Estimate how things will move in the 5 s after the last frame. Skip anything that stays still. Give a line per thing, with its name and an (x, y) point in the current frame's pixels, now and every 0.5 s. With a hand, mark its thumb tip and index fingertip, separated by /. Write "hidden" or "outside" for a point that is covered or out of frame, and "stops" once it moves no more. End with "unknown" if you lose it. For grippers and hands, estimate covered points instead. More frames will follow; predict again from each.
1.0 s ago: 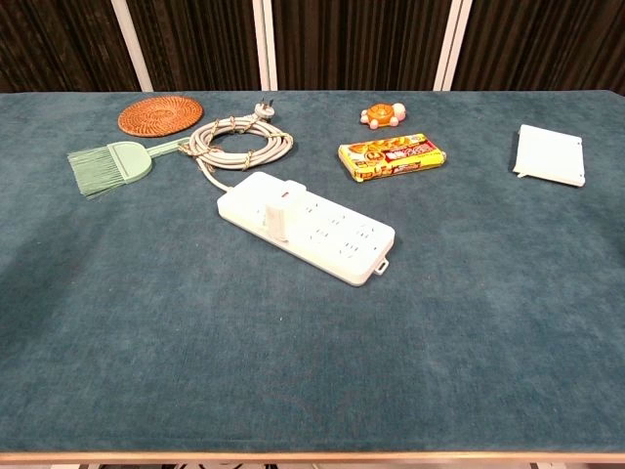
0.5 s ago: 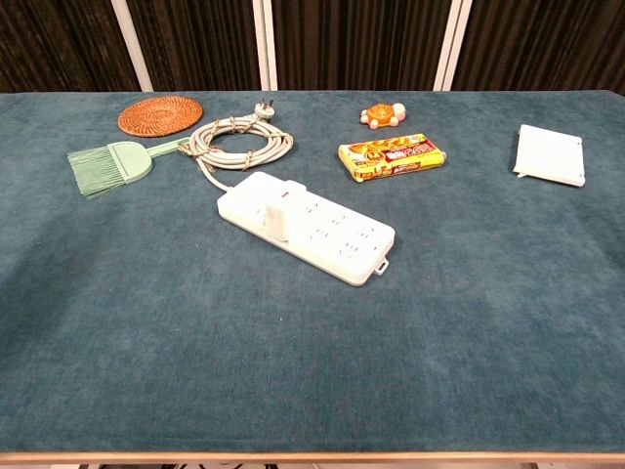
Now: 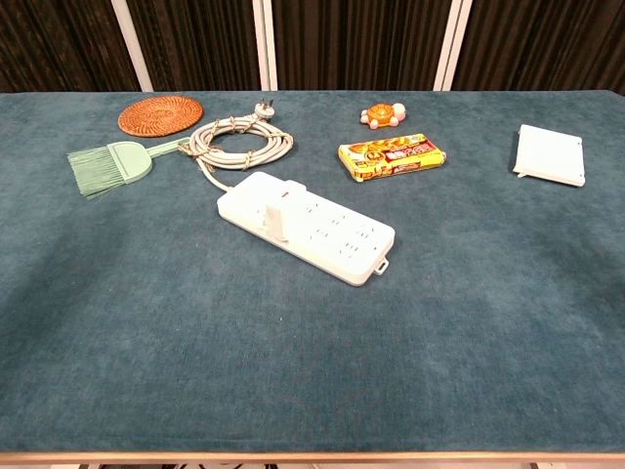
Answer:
white charger plug: (285, 211) (285, 211) (285, 211) (285, 211) (285, 211) (285, 211) (285, 211) (286, 211) (288, 209) (290, 206) (289, 187)
left robot hand: outside (0, 176)/(13, 45) (98, 191)/(143, 60) (170, 209)/(227, 87) (206, 219)/(264, 108) (228, 232)/(286, 137) (249, 242)/(300, 169) (268, 244)/(308, 189) (277, 241)/(311, 197) (280, 236)/(313, 191) (279, 218)/(312, 172)
right robot hand: outside (588, 236)/(501, 176) (453, 258)/(379, 215) (403, 276)/(340, 240) (387, 283)/(328, 248) (384, 287)/(326, 252) (387, 289)/(329, 253) (391, 289)/(331, 254) (396, 290)/(336, 255) stops

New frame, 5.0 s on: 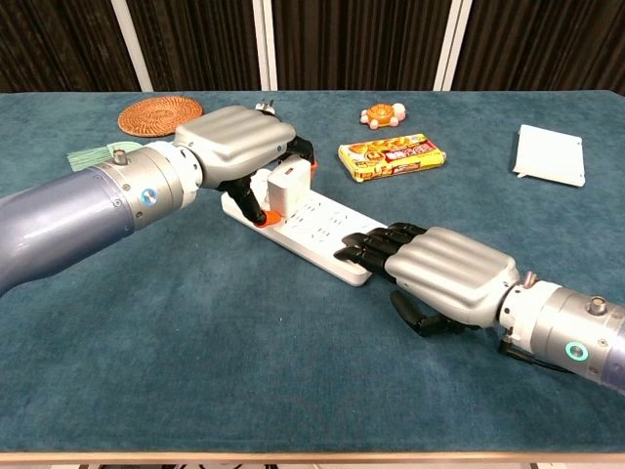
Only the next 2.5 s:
white charger plug: (289, 187) (288, 138) (202, 152) (154, 226) stops
left robot hand: (279, 218)/(312, 172) (281, 172)/(311, 124) (198, 186)/(228, 140) (101, 232)/(137, 153) (45, 235)/(78, 135) outside
right robot hand: (394, 294)/(335, 255) (396, 295)/(336, 259) (453, 148)/(389, 91) (557, 104)/(488, 40) outside outside

